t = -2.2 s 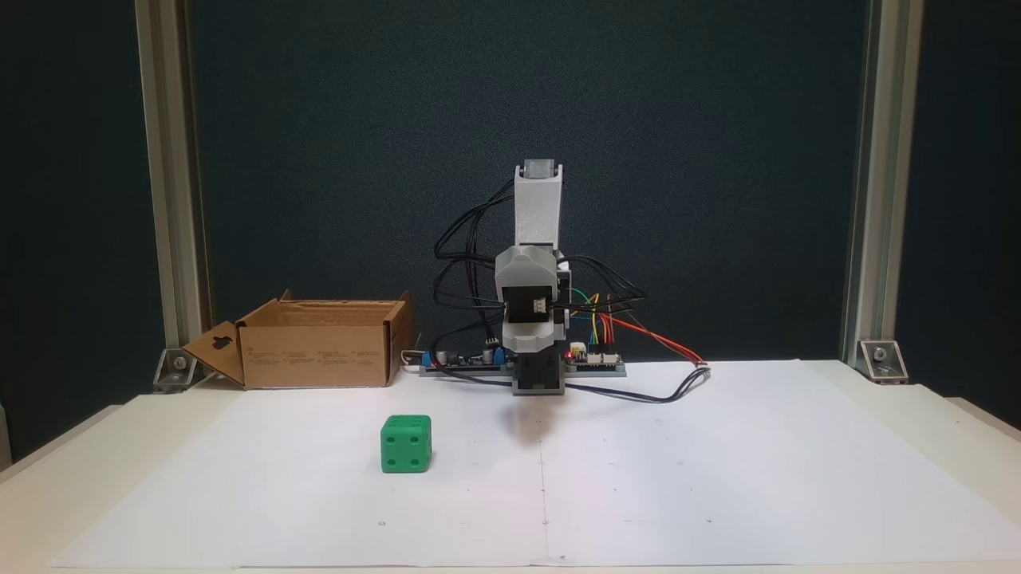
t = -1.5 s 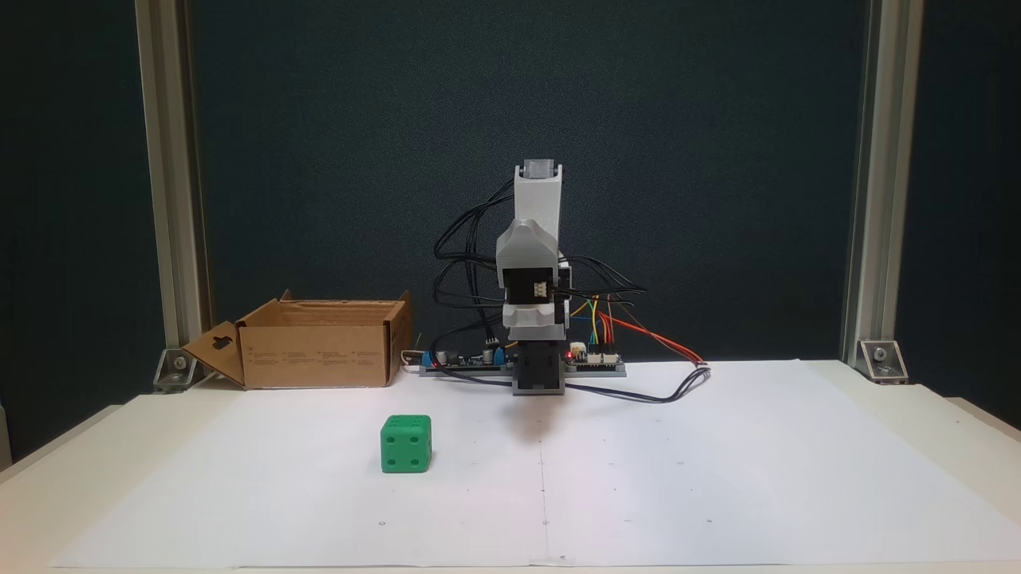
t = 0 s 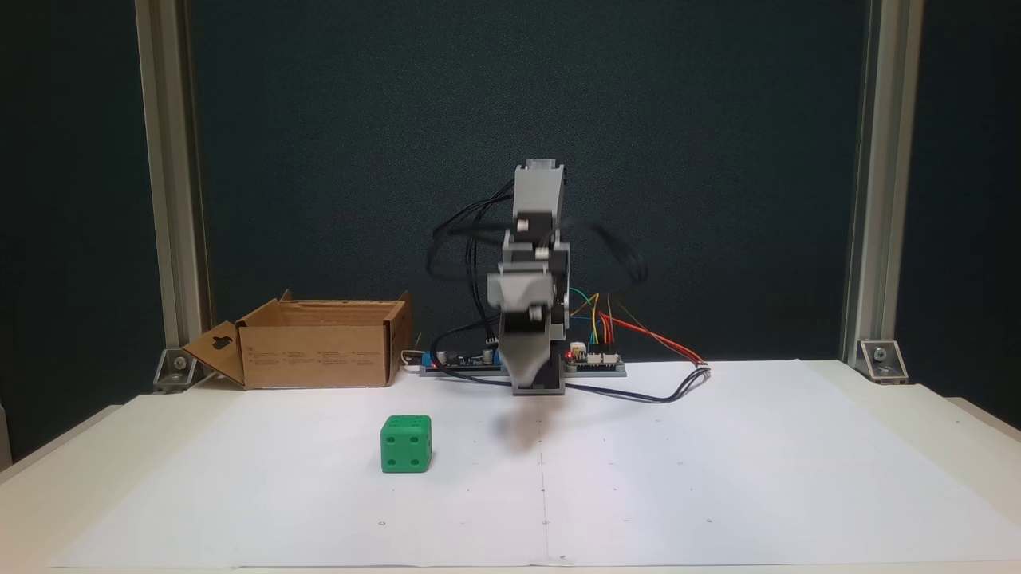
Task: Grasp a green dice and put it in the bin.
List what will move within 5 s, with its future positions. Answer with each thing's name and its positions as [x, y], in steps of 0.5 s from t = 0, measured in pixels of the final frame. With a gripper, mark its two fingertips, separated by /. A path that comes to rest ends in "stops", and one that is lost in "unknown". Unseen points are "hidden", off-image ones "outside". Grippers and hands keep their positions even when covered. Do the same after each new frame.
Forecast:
gripper: [522, 279]/[529, 341] [520, 278]/[529, 319] [501, 301]/[516, 317] [481, 295]/[502, 298] [420, 320]/[443, 313] [409, 324]/[427, 315] [397, 370]/[414, 353] [390, 387]/[407, 368] [387, 409]/[405, 388] [388, 445]/[406, 421] [383, 469]/[401, 442]

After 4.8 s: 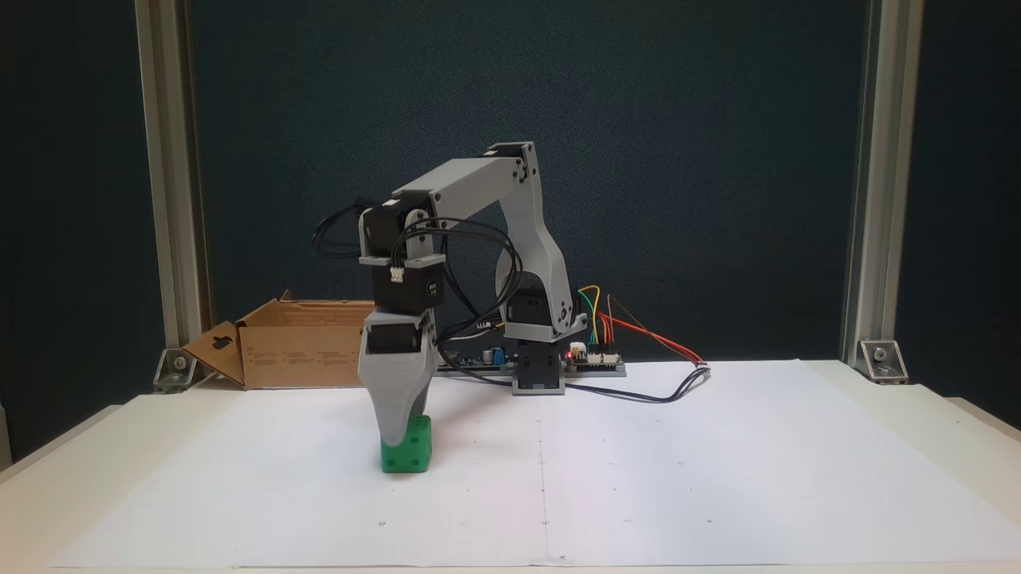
green dice: [405, 443] [405, 443] [405, 443] [405, 443] [405, 443] [405, 443] [408, 440] [419, 410] [406, 324] [351, 279] [321, 290]
gripper: [385, 461]/[404, 434] [377, 478]/[397, 450] [380, 488]/[400, 458] [372, 489]/[393, 462] [373, 490]/[393, 464] [377, 496]/[396, 469] [389, 489]/[398, 475] [399, 448]/[408, 435] [396, 341]/[408, 338] [297, 295]/[323, 298] [269, 285]/[294, 292]

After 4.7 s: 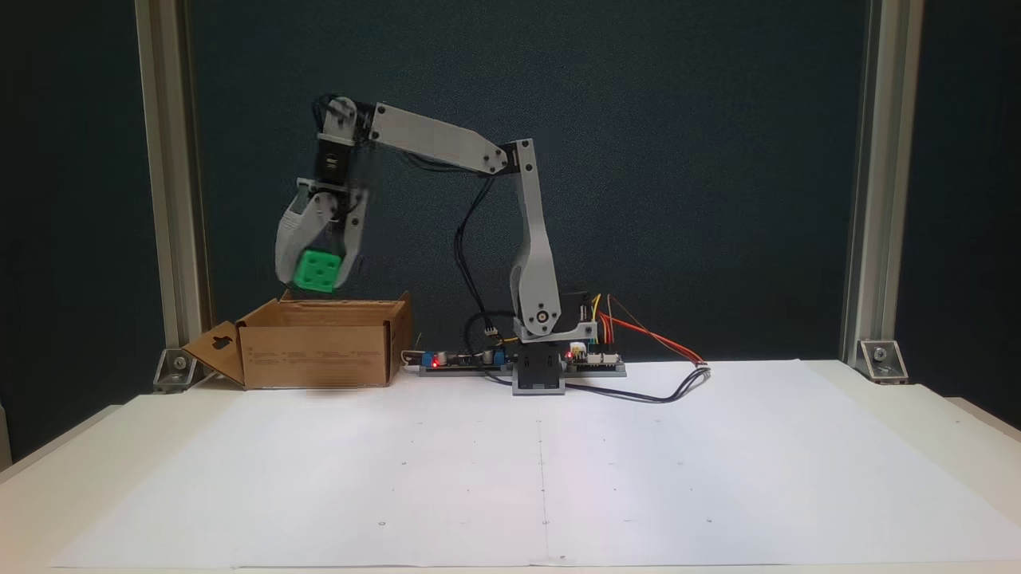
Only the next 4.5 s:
green dice: [317, 271] [323, 302] [327, 320] hidden hidden hidden hidden hidden hidden hidden
gripper: [269, 273]/[295, 280] [285, 318]/[308, 322] [273, 317]/[317, 323] [243, 166]/[286, 202] [434, 248]/[450, 282] [531, 401]/[530, 413] [523, 354]/[525, 402] [544, 212]/[543, 284] [543, 195]/[543, 263] [539, 208]/[538, 276]

